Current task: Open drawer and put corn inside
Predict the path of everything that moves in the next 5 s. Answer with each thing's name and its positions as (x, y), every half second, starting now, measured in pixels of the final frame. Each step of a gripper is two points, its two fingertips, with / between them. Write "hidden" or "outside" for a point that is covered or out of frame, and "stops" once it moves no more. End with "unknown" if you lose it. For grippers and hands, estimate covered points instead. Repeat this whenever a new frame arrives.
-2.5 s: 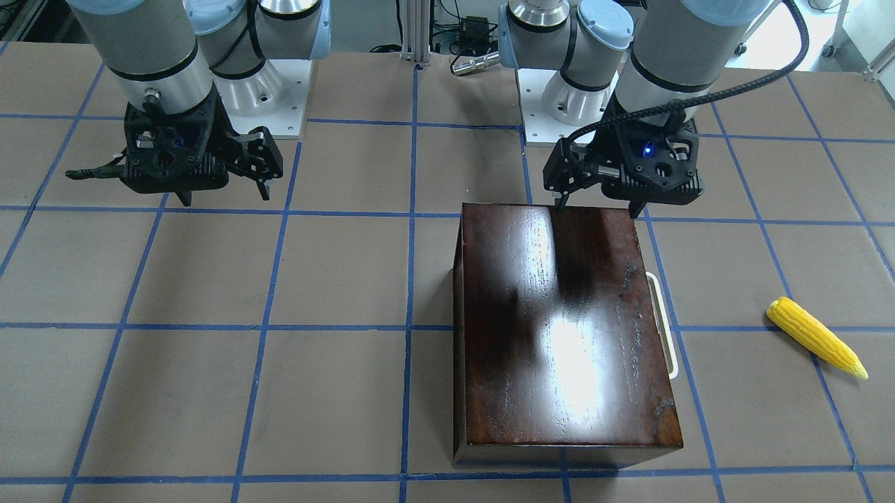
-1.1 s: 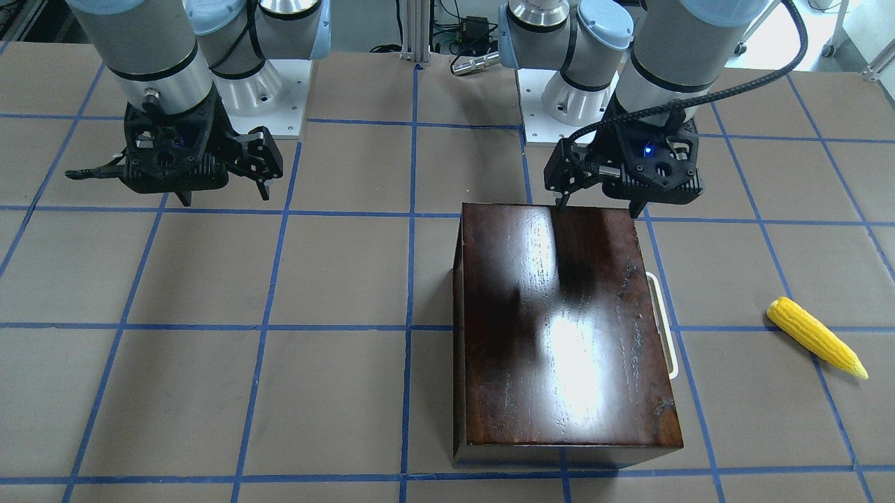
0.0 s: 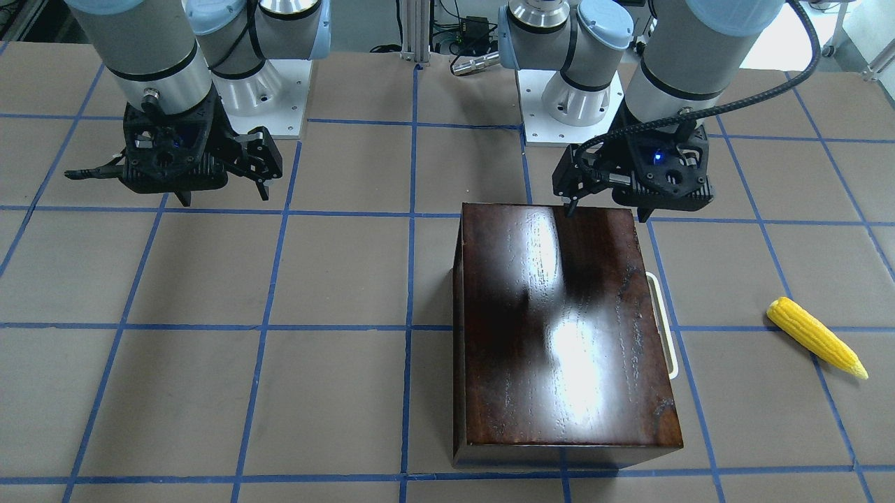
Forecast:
robot's left gripper: (636, 218)/(569, 213) (693, 222)/(628, 224) (760, 233)/(697, 232) (804, 259)/(744, 250) (774, 301)/(722, 286) (749, 320)/(702, 302) (730, 332)/(686, 312) (712, 340)/(670, 320) (702, 346)/(660, 325) (697, 350)/(656, 330) (695, 355)/(655, 335)

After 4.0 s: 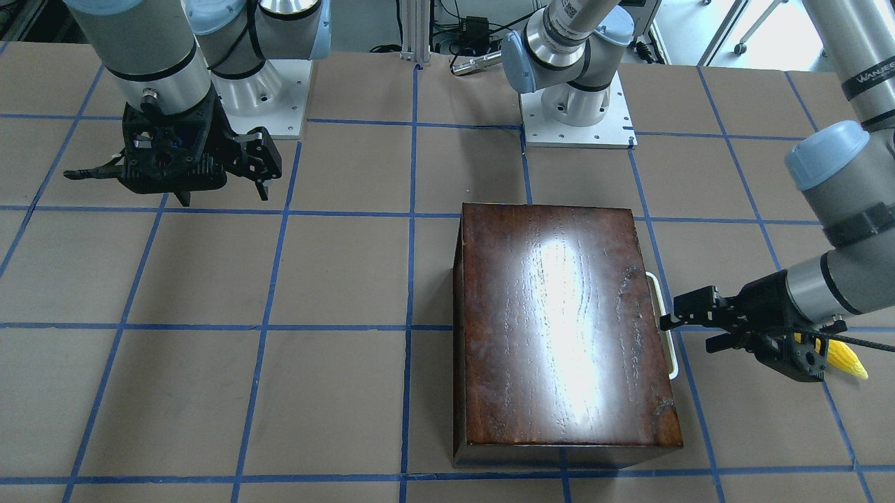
wooden drawer with white handle: (576, 331) (576, 331) (576, 331) (579, 331) (584, 331) (589, 331) (598, 331) (611, 331) (622, 331) (630, 331) (638, 331)
robot's left gripper: (703, 346)/(661, 325) (697, 350)/(656, 329) (695, 355)/(655, 335) (703, 359)/(661, 338) (708, 359)/(666, 338) (712, 362)/(670, 340) (723, 361)/(680, 339) (736, 359)/(692, 338) (747, 358)/(704, 335) (757, 360)/(712, 337) (766, 362)/(719, 337)

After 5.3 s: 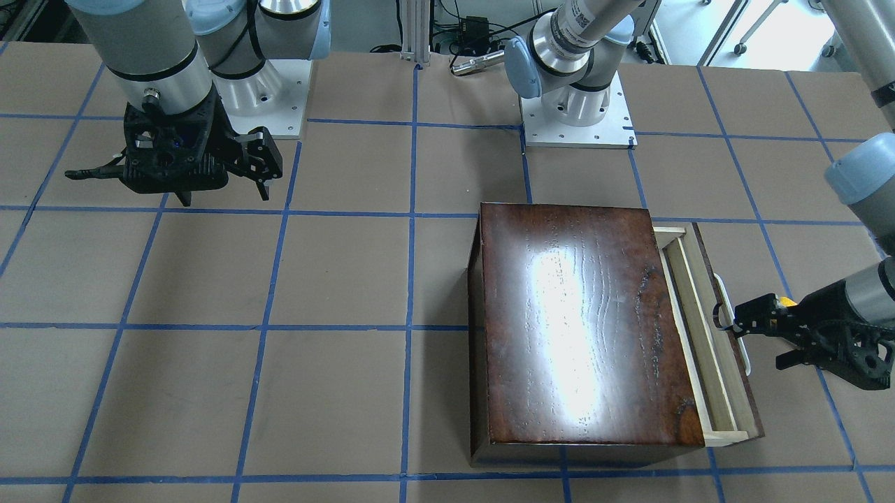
yellow corn cob: (817, 337) (817, 337) (817, 337) (817, 337) (817, 337) (817, 337) (817, 337) (817, 337) (817, 337) (817, 337) (844, 317)
wooden drawer with white handle: (645, 331) (657, 331) (669, 331) (678, 331) stops
robot's left gripper: (774, 363)/(726, 337) (793, 362)/(745, 335) (805, 358)/(757, 331) (817, 346)/(767, 324) (858, 312)/(808, 308) (891, 296)/(849, 310) (862, 306)/(830, 328) (839, 314)/(811, 340) (825, 320)/(800, 346) (811, 329)/(799, 342) (828, 327)/(816, 339)

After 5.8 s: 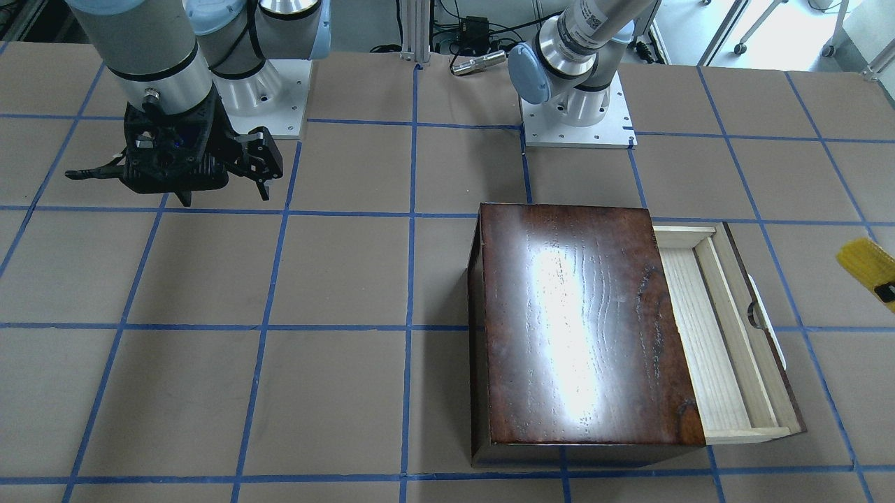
yellow corn cob: (887, 286) (850, 290) (808, 304) (765, 318) (722, 332) (714, 335) (710, 337) stops
robot's left gripper: (891, 290)/(878, 297) (846, 283)/(828, 286) (772, 290)/(753, 289) (745, 309)/(727, 306) (720, 326)/(703, 323) (710, 333)/(693, 331) (726, 333)/(686, 327) (764, 321)/(702, 314) (770, 272)/(705, 270) (708, 234)/(639, 239) (659, 227)/(590, 217)

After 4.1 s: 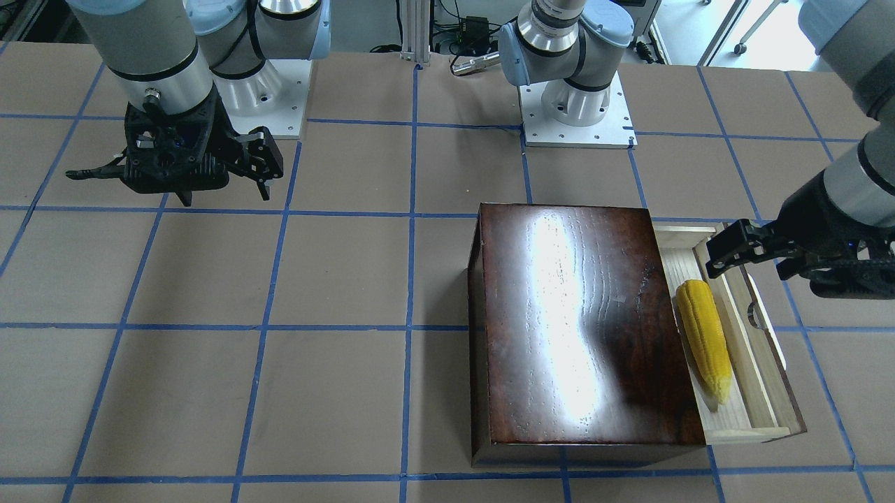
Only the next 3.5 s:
robot's left gripper: (755, 258)/(691, 259) (695, 231)/(625, 234) (651, 225)/(584, 213) (639, 215)/(574, 203) (635, 209)/(571, 199) (642, 198)/(575, 191) stops

